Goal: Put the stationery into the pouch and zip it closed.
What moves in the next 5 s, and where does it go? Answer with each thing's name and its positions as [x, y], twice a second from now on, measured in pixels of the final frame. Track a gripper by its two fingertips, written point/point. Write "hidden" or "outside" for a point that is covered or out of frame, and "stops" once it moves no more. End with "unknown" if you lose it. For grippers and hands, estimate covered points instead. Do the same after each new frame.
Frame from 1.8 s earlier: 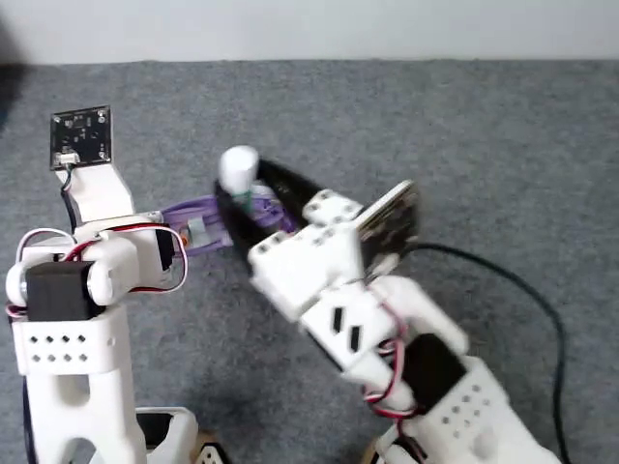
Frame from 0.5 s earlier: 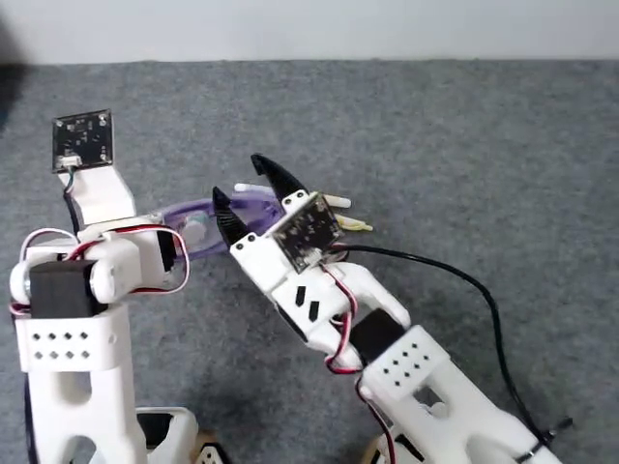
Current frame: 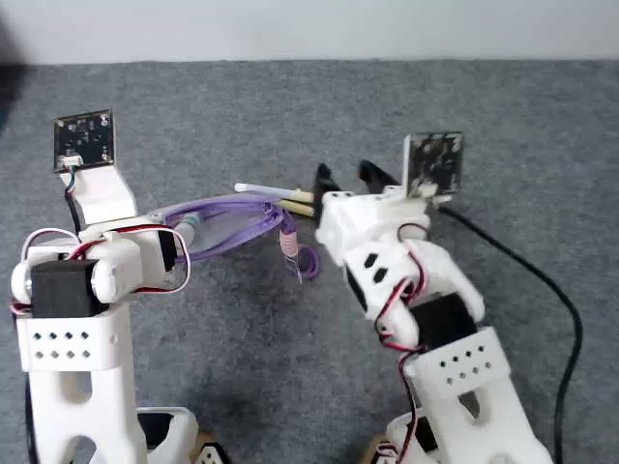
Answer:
cream pen with white cap: [293, 195] [293, 195] [293, 195] [293, 195] [291, 197] [313, 211] [353, 216] [383, 247] [384, 251] [388, 256] [389, 257]
yellow pen: [319, 215] [319, 215] [319, 215] [319, 215] hidden [330, 234] [366, 239] [392, 272] [392, 276] stops
right gripper: [322, 164]/[362, 161] [331, 201]/[368, 198] [317, 208]/[347, 196] [304, 216]/[327, 193] [301, 215]/[312, 196] [313, 226]/[324, 213] [354, 233]/[366, 219] [378, 268]/[394, 249] [373, 268]/[397, 247] [364, 263]/[392, 242] [363, 262]/[388, 244]

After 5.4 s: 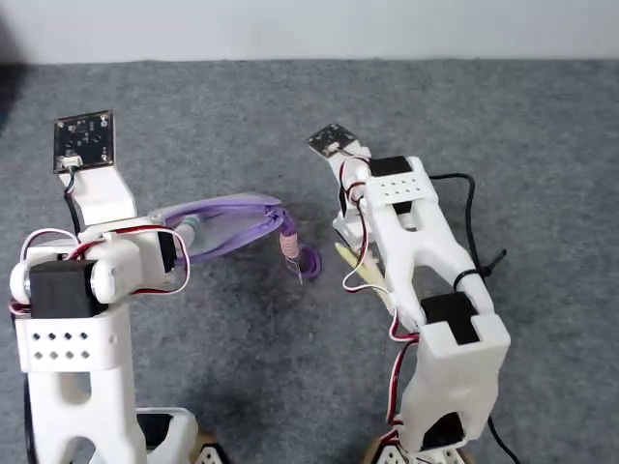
purple mesh zipper pouch: [216, 228] [216, 228] [216, 228] [216, 228] [216, 228] [215, 232] [238, 223] [263, 215] [244, 204] [233, 193] [232, 192]
white and green glue stick: [185, 233] [185, 233] [185, 233] [185, 233] [185, 235] [183, 244] hidden [244, 221] [261, 214] hidden hidden
cream pen with white cap: hidden hidden hidden [399, 261] [408, 265] [372, 256] [376, 250] [364, 200] [321, 114] [250, 81] [212, 107]
left gripper: [170, 241]/[175, 245] [170, 241]/[175, 245] [170, 241]/[175, 245] [170, 241]/[175, 245] [170, 243]/[175, 246] [169, 251]/[174, 255] [196, 233]/[201, 237] [215, 218]/[220, 222] [193, 204]/[198, 208] [180, 183]/[185, 187] [180, 181]/[185, 185]
right gripper: [367, 261]/[386, 246] [371, 251]/[385, 242] [381, 246]/[392, 240] [383, 237]/[393, 232] [383, 228]/[394, 223] [347, 203]/[363, 197] [360, 195]/[385, 188] [355, 142]/[386, 135] [310, 53]/[341, 47] [232, 21]/[259, 15] [183, 58]/[209, 48]

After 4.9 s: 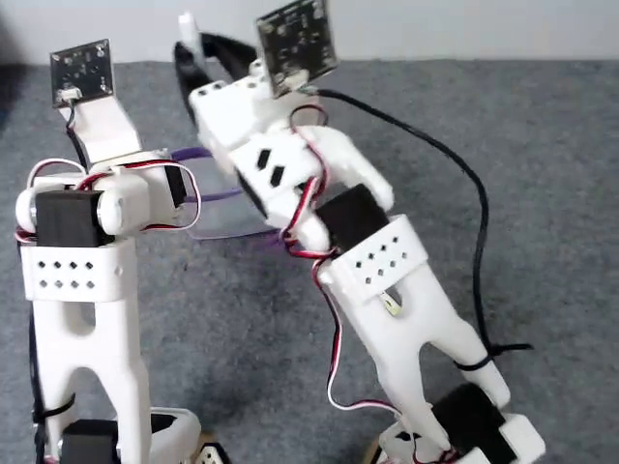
cream pen with white cap: [208, 95] [230, 155] hidden hidden hidden hidden hidden hidden hidden hidden hidden
yellow pen: [379, 291] [379, 291] [379, 291] [379, 291] [379, 292] [376, 293] [370, 290] [345, 222] hidden hidden hidden
left gripper: [180, 181]/[185, 185] [180, 181]/[185, 185] [180, 181]/[185, 185] [177, 181]/[181, 185] [163, 181]/[168, 185] stops
right gripper: [179, 43]/[202, 35] [199, 119]/[235, 101] [292, 167]/[329, 156] [362, 217]/[399, 211] [345, 264]/[374, 252] [342, 268]/[360, 256] [349, 260]/[362, 254] [320, 191]/[339, 183] [297, 159]/[321, 150] [274, 137]/[304, 127] [252, 115]/[288, 103]

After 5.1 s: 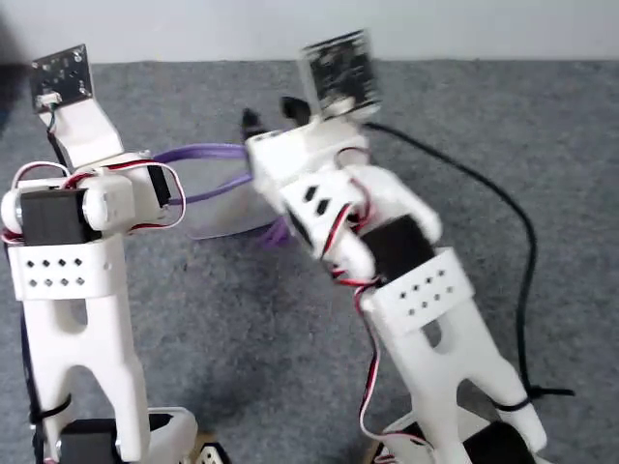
purple mesh zipper pouch: [222, 190] [222, 190] [222, 190] [222, 190] [222, 190] [239, 188] [304, 202] [353, 203] [361, 217] [365, 214] [369, 205]
left gripper: [163, 181]/[168, 185] [163, 181]/[168, 185] [163, 181]/[168, 185] [163, 181]/[168, 185] [163, 182]/[168, 185] [194, 167]/[199, 171] [306, 164]/[311, 167] [270, 134]/[317, 135] [226, 170]/[287, 181] [252, 215]/[296, 235] [291, 220]/[323, 240]
right gripper: [248, 110]/[284, 99] [270, 163]/[303, 146] [288, 205]/[316, 184] [284, 201]/[309, 183] [281, 197]/[302, 182] [291, 239]/[309, 226] [302, 289]/[322, 278] [320, 290]/[343, 282] [316, 264]/[340, 256] [337, 247]/[359, 239] [344, 240]/[364, 233]

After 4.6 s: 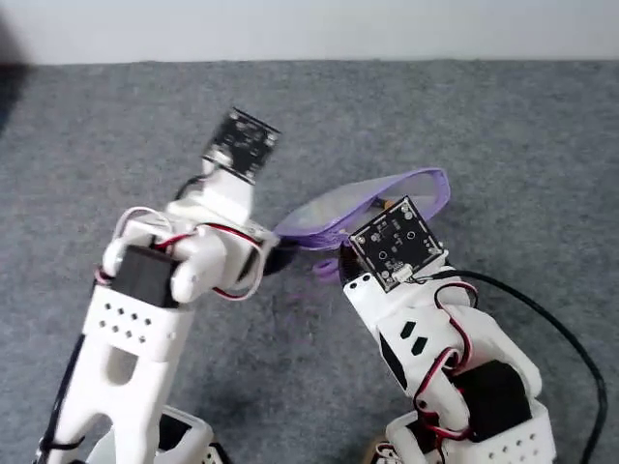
purple mesh zipper pouch: [366, 212] [370, 203] [371, 189] [368, 170] [366, 157] [366, 159] [368, 166] [379, 174] [348, 220] [341, 216] [338, 211]
left gripper: [259, 223]/[299, 245] [299, 219]/[329, 239] [320, 211]/[341, 227] [328, 201]/[340, 211] [333, 195]/[339, 201] [318, 196]/[324, 202] [286, 199]/[292, 203] [280, 203]/[287, 206] [282, 197]/[340, 223] [302, 204]/[361, 238] [319, 207]/[374, 243]
right gripper: [343, 244]/[364, 236] [344, 239]/[364, 232] [352, 227]/[373, 219] [365, 211]/[387, 201] [386, 176]/[407, 166] [423, 138]/[441, 130] [468, 127]/[485, 120] [469, 125]/[486, 119] [388, 135]/[406, 128] [374, 144]/[392, 136] [366, 149]/[384, 140]

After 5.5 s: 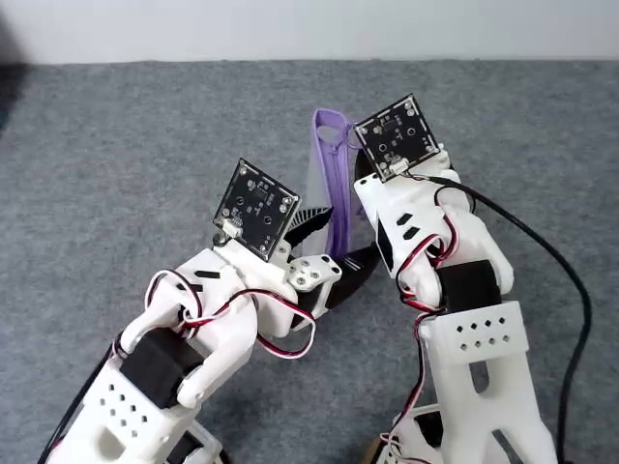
purple mesh zipper pouch: [337, 206] [338, 209] [338, 216] [342, 214] [346, 212] [341, 202] [340, 195] [347, 193] [353, 192] [372, 167] [399, 130]
left gripper: [333, 208]/[381, 243] [325, 202]/[373, 234] [293, 189]/[342, 209] [321, 204]/[371, 232] [341, 218]/[386, 247] [336, 220]/[379, 246] [326, 216]/[363, 234] [323, 211]/[350, 223] [320, 207]/[337, 212] [278, 192]/[312, 196] [216, 171]/[278, 176]
right gripper: [361, 151]/[379, 141] [363, 148]/[381, 139] [367, 144]/[386, 135] [366, 139]/[385, 131] [365, 137]/[384, 129] [365, 136]/[383, 129] [381, 129]/[399, 120] [409, 117]/[426, 107] [437, 105]/[453, 94] [453, 97]/[475, 89] [467, 88]/[498, 87]

